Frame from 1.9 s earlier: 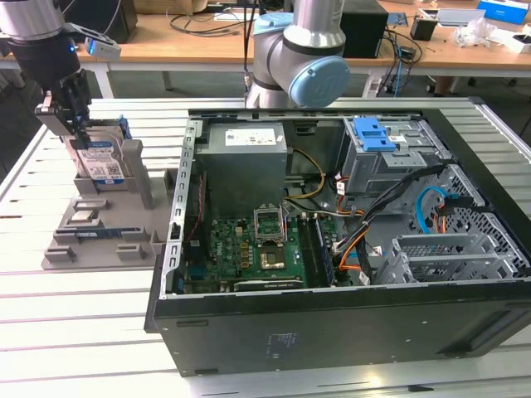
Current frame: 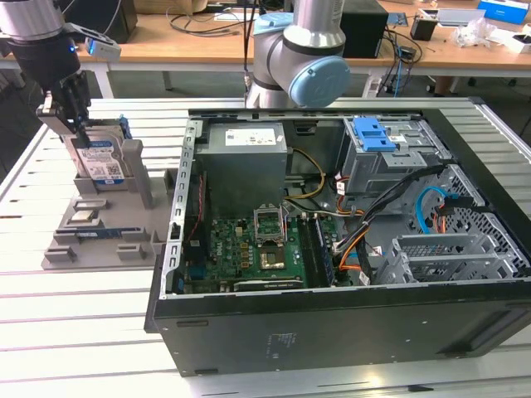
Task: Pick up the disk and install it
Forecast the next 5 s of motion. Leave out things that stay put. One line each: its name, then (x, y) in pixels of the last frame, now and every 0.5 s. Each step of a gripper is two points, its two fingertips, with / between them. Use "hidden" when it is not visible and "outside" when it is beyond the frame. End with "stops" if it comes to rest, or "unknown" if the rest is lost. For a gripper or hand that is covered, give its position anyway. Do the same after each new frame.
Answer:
hard disk in blue caddy: (101, 156) (99, 151) (97, 146) (95, 141) (94, 139) (91, 133) (89, 124) (87, 121) (85, 115) (83, 110) (82, 106)
black robot gripper: (82, 148)/(86, 140) (80, 143)/(84, 135) (78, 138)/(82, 130) (76, 133)/(80, 126) (74, 131)/(78, 123) (72, 123)/(76, 116) (68, 114)/(72, 106) (66, 109)/(71, 102) (64, 104)/(69, 96) (61, 98)/(66, 91) (59, 94)/(64, 87)

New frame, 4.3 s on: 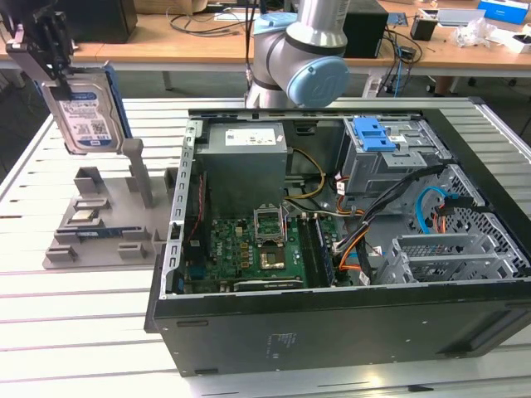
hard disk in blue caddy: (84, 112) (82, 108) (81, 104) (80, 99) (78, 95) (76, 91) (75, 85) (71, 77) (67, 66) (63, 53) (59, 40)
black robot gripper: (62, 100)/(67, 93) (60, 96)/(65, 89) (58, 91)/(63, 85) (57, 87)/(62, 80) (55, 82)/(60, 75) (53, 78)/(58, 71) (50, 73)/(55, 66) (46, 64)/(51, 57) (42, 51)/(47, 45) (35, 36)/(41, 31) (27, 20)/(34, 15)

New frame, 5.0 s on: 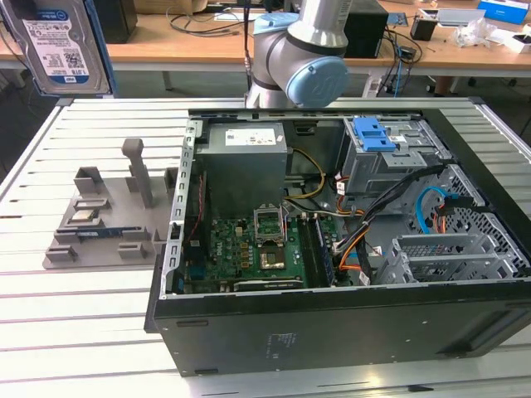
hard disk in blue caddy: (59, 40) (62, 39) (68, 39) (87, 39) (106, 39) (127, 39) (147, 39) (170, 39) (193, 40) (207, 40) (218, 40)
black robot gripper: (27, 20)/(34, 15) (30, 20)/(37, 15) (37, 20)/(43, 15) (58, 20)/(64, 15) (80, 20)/(86, 15) (102, 20)/(107, 15) (123, 21)/(128, 16) (148, 21)/(152, 16) (173, 22)/(176, 17) (189, 22)/(191, 17) (201, 22)/(202, 17)

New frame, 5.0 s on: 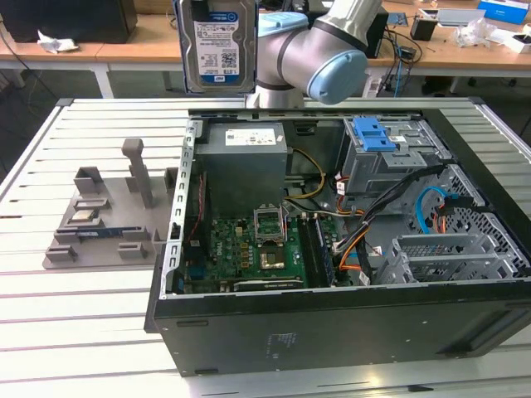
hard disk in blue caddy: (218, 40) (223, 40) (225, 41) (227, 44) (227, 47) (228, 50) (228, 53) (229, 56) (229, 59) (230, 63) (230, 66)
black robot gripper: (201, 22)/(202, 17) (205, 22)/(207, 17) (208, 23)/(210, 18) (209, 25)/(211, 19) (210, 28)/(212, 22) (210, 31)/(212, 25) (211, 34)/(212, 28) (211, 37)/(212, 30) (211, 40)/(212, 34) (211, 44)/(212, 37) (211, 47)/(212, 40)

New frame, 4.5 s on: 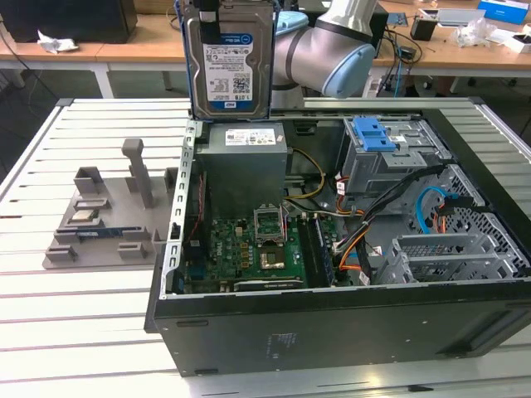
hard disk in blue caddy: (230, 63) (230, 66) (230, 69) (231, 72) (231, 76) (231, 82) (232, 87) (232, 92) (233, 98) (233, 104) (233, 109)
black robot gripper: (211, 44)/(212, 37) (211, 47)/(212, 40) (211, 50)/(212, 43) (211, 53)/(212, 46) (211, 57)/(212, 50) (211, 63)/(212, 54) (211, 68)/(212, 59) (211, 73)/(212, 64) (211, 79)/(212, 69) (211, 85)/(212, 75) (211, 90)/(212, 80)

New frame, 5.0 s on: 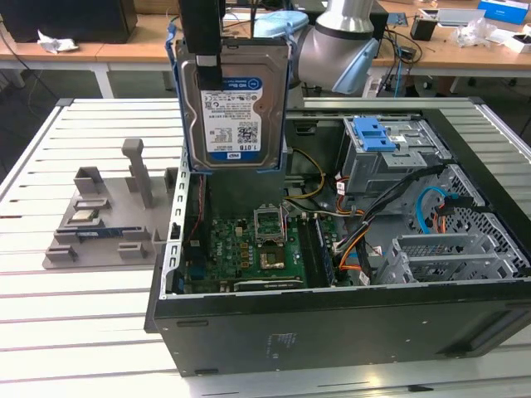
hard disk in blue caddy: (233, 109) (234, 116) (234, 122) (234, 127) (234, 132) (234, 139) (235, 147) (237, 154) (251, 158) (280, 158) (299, 161)
black robot gripper: (211, 90)/(212, 80) (211, 97)/(212, 86) (211, 103)/(212, 92) (210, 108)/(212, 97) (210, 114)/(212, 102) (210, 121)/(212, 109) (210, 129)/(212, 117) (212, 137)/(214, 124) (226, 141)/(227, 128) (258, 143)/(258, 129) (277, 145)/(276, 132)

